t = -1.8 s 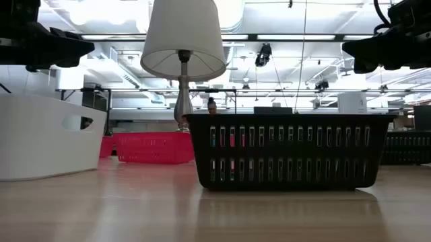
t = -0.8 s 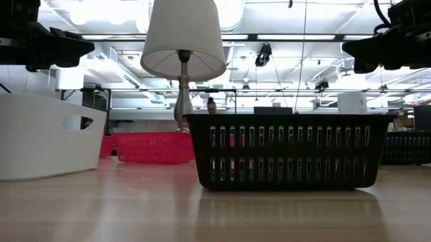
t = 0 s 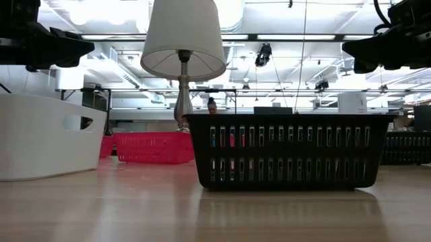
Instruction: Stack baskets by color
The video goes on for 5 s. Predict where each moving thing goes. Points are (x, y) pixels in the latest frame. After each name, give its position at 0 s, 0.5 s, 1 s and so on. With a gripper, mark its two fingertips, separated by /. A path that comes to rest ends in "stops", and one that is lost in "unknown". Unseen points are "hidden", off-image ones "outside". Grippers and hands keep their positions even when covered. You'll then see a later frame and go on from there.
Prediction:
robot's left gripper: (91, 55)/(91, 55) (91, 55)/(91, 55) (91, 55)/(91, 55) (90, 7)/(90, 7) outside outside outside outside outside outside outside
robot's right gripper: (344, 59)/(344, 59) (344, 59)/(344, 59) (344, 59)/(344, 59) (344, 59)/(344, 59) (343, 55)/(343, 55) (343, 54)/(343, 54) (342, 32)/(342, 32) (329, 23)/(329, 23) (308, 36)/(308, 36) (310, 50)/(306, 54) (308, 70)/(300, 78)

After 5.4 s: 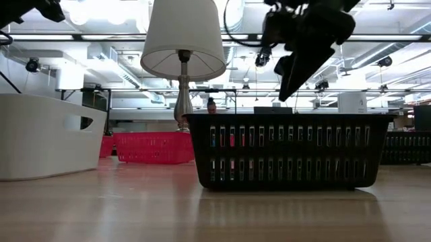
black slotted basket: hidden hidden hidden hidden (363, 97) (380, 108) (393, 118) (396, 123) (399, 128) (400, 136) (401, 145)
robot's right gripper: (298, 86)/(290, 95) (301, 126)/(294, 130) (298, 134)/(298, 135) (308, 97)/(308, 97) (358, 70)/(358, 70) (398, 93)/(398, 93) (398, 102)/(395, 102) (401, 101)/(396, 101) (396, 100)/(394, 100) (384, 102)/(384, 102) (376, 114)/(376, 114)

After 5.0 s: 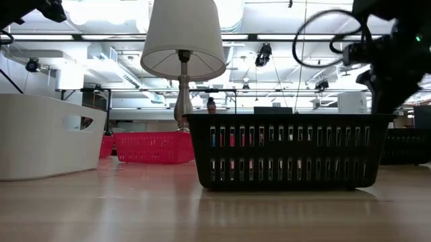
robot's left gripper: outside outside outside outside (221, 19)/(221, 19) (208, 55)/(208, 55) (199, 71)/(199, 71) (201, 108)/(201, 108) (198, 106)/(198, 106) (188, 120)/(196, 119) (187, 136)/(200, 135)
robot's right gripper: (376, 114)/(376, 114) (307, 72)/(307, 72) (284, 54)/(284, 54) (295, 29)/(295, 29) (307, 13)/(307, 13) (307, 24)/(307, 24) (307, 25)/(307, 25) stops

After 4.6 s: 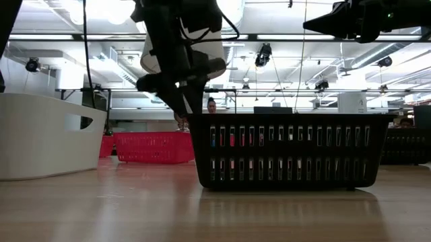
red slotted basket: (160, 147) (160, 147) (162, 147) (141, 113) (112, 83) (84, 87) (77, 102) (73, 110) (71, 114) stops
robot's left gripper: (187, 123)/(199, 121) (186, 140)/(199, 139) (188, 150)/(191, 150) (167, 124)/(167, 124) (105, 79)/(105, 79) (72, 95)/(72, 95) (78, 105)/(78, 105) (77, 115)/(77, 115) (75, 119)/(75, 119) stops

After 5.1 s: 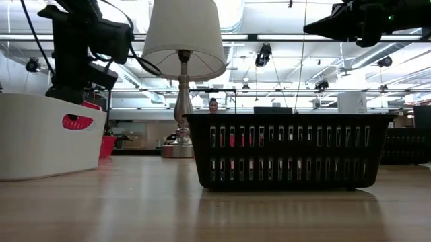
red slotted basket: (71, 116) (71, 114) (71, 120) (71, 123) (74, 122) (84, 114) (86, 115) (84, 121) (83, 128) (82, 132) (82, 132)
robot's left gripper: (75, 119)/(75, 119) (75, 117)/(75, 117) (76, 114)/(75, 119) (77, 114)/(75, 120) (76, 116)/(75, 117) (81, 111)/(81, 111) (82, 110)/(82, 110) (85, 109)/(85, 110) (72, 119)/(71, 120) (79, 113)/(74, 117) (71, 109)/(71, 109)

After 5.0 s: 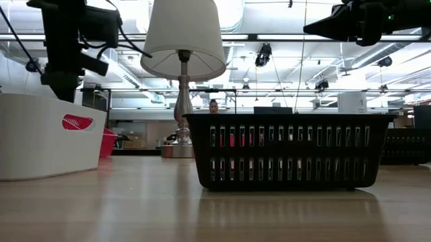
red slotted basket: (82, 132) (82, 132) (82, 132) (82, 139) (82, 144) stops
robot's left gripper: (71, 109)/(71, 109) (64, 102)/(64, 102) (60, 112)/(60, 112) (51, 113)/(51, 113) (69, 105)/(69, 105) (142, 89)/(142, 89) (184, 55)/(184, 55) (188, 54)/(188, 54) (189, 55)/(189, 55) (189, 55)/(189, 55) (192, 50)/(192, 50)
robot's right gripper: (307, 31)/(307, 31) (307, 31)/(307, 31) (307, 31)/(307, 31) (307, 31)/(307, 31) (308, 35)/(308, 35) (305, 43)/(305, 43) (301, 61)/(301, 61) (304, 57)/(304, 57) (306, 44)/(306, 44) (315, 54)/(315, 54) (306, 58)/(306, 58)

